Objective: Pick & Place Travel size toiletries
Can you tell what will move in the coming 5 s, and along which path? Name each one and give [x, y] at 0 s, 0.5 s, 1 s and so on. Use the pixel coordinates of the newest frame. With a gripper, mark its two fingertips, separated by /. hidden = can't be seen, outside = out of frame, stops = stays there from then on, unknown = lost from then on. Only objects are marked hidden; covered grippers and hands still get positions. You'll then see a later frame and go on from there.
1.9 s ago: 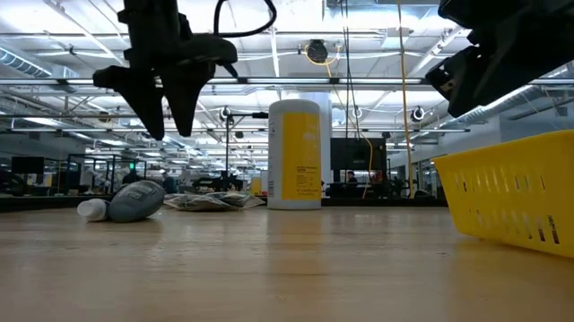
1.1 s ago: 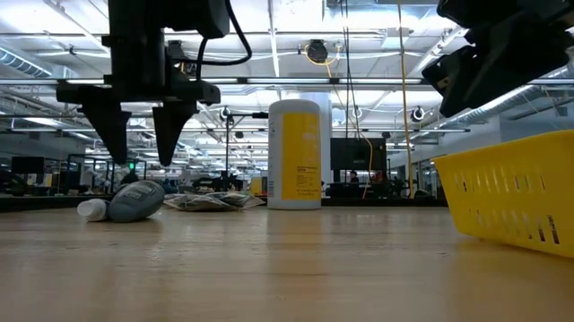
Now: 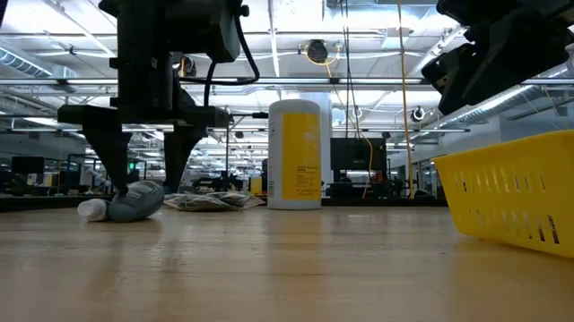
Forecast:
dark gray bottle: [136, 201] [151, 201] [153, 201] [164, 199] [174, 196] [258, 111] [342, 27] hidden hidden hidden hidden
robot's left gripper: [121, 188]/[169, 191] [145, 195]/[189, 198] [142, 221]/[183, 230] [149, 222]/[174, 228] [187, 203]/[210, 207] [255, 143]/[276, 141] [362, 28]/[382, 4] outside outside outside outside
robot's right gripper: [455, 116]/[437, 122] [451, 110]/[433, 117] [451, 109]/[433, 116] [450, 109]/[432, 115] [450, 108]/[431, 114] [441, 96]/[422, 102] [441, 93]/[422, 100] [460, 58]/[434, 69] outside/[446, 7] outside outside

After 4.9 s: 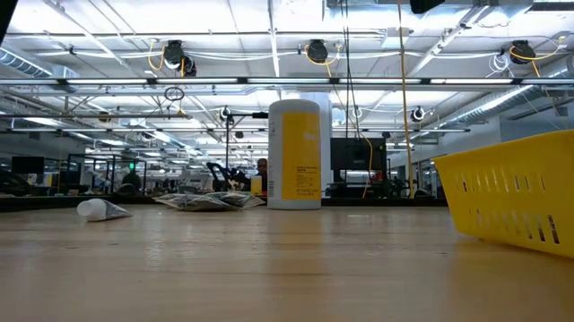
robot's right gripper: outside outside outside outside outside outside outside/[526, 17] outside outside outside outside

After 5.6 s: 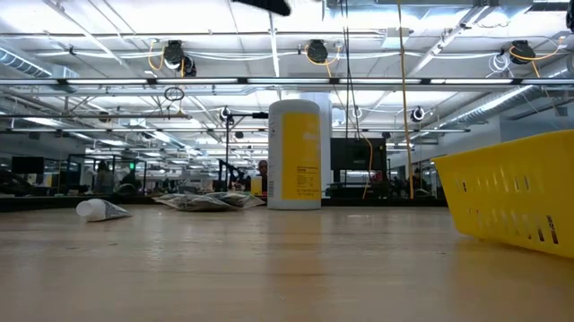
clear packet with round brown item: [228, 199] [228, 199] [228, 199] [228, 200] [228, 200] [225, 200] [219, 192] [236, 139] hidden hidden hidden
robot's left gripper: [291, 15]/[321, 1] [237, 96]/[262, 103] [233, 160]/[253, 175] [228, 182]/[246, 200] [231, 191]/[245, 209] [232, 200]/[233, 200] [229, 185]/[229, 185] [241, 123]/[241, 123] outside outside outside
robot's right gripper: outside outside/[534, 29] outside/[509, 29] outside/[509, 29] outside/[508, 28] outside/[508, 28] outside/[507, 28] outside/[506, 27] outside/[477, 18] outside outside

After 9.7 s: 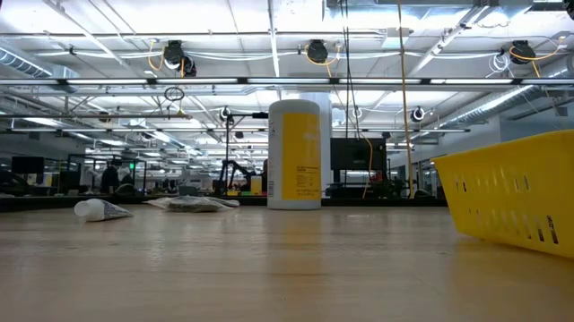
clear packet with round dark item: [189, 204] [189, 204] [189, 204] [189, 204] [189, 204] [190, 204] [195, 203] [201, 199] [246, 135] [292, 28] hidden
robot's left gripper: outside outside [262, 52]/[272, 50] [204, 116]/[208, 123] [193, 173]/[192, 182] [190, 197]/[188, 205] [182, 204]/[182, 208] [199, 201]/[199, 201] [235, 134]/[235, 134] outside outside

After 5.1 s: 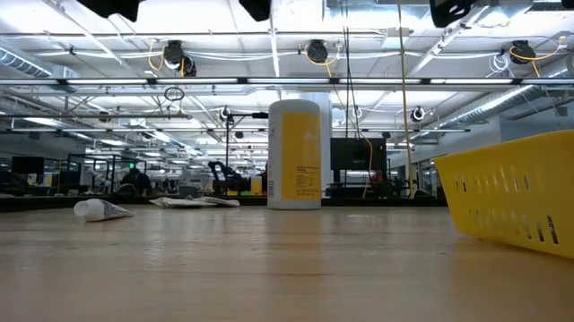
robot's right gripper: outside outside outside/[426, 4] outside outside outside outside outside outside outside outside

